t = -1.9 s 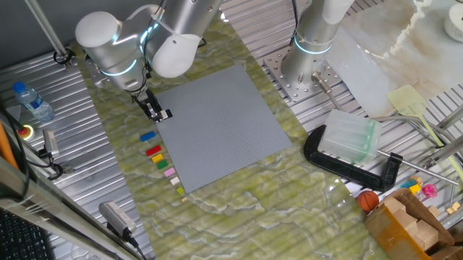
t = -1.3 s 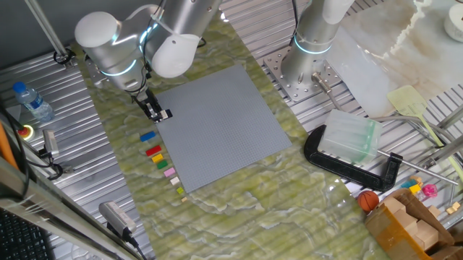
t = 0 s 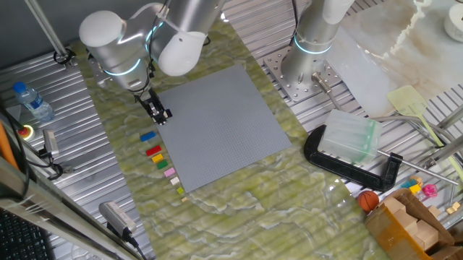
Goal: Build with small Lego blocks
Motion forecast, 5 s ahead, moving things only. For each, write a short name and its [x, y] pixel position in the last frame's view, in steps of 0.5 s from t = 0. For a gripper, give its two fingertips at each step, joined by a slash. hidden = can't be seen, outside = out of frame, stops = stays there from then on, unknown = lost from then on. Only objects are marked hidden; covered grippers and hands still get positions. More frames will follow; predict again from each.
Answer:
gripper: [164, 122]/[158, 109] [164, 120]/[160, 111] [164, 115]/[163, 115] [163, 115]/[163, 115] [162, 116]/[162, 116] [156, 118]/[156, 118] [155, 117]/[155, 117] [154, 117]/[154, 117] [157, 116]/[157, 116] stops

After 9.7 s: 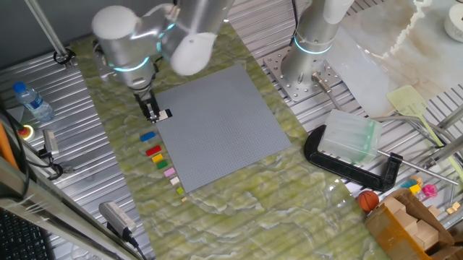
gripper: [156, 121]/[154, 117] [153, 129]/[151, 125] [150, 131]/[148, 126] [150, 132]/[148, 127] [147, 136]/[145, 132] stops

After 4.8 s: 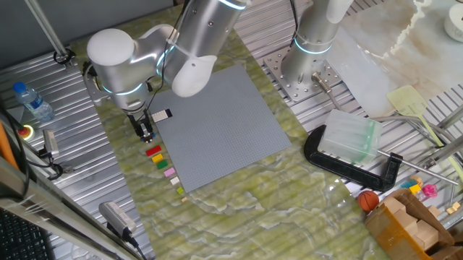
blue Lego brick: [148, 136] [148, 136] [148, 136] [148, 136] [147, 136] [147, 135] [146, 127] [153, 120] [161, 113] stops
gripper: [148, 140]/[144, 131] [147, 138]/[145, 134] [148, 138]/[146, 133] [148, 138]/[146, 133] [148, 138]/[146, 134] [148, 137]/[146, 134] [146, 128]/[144, 125] [154, 121]/[152, 118] [162, 116]/[160, 113] stops

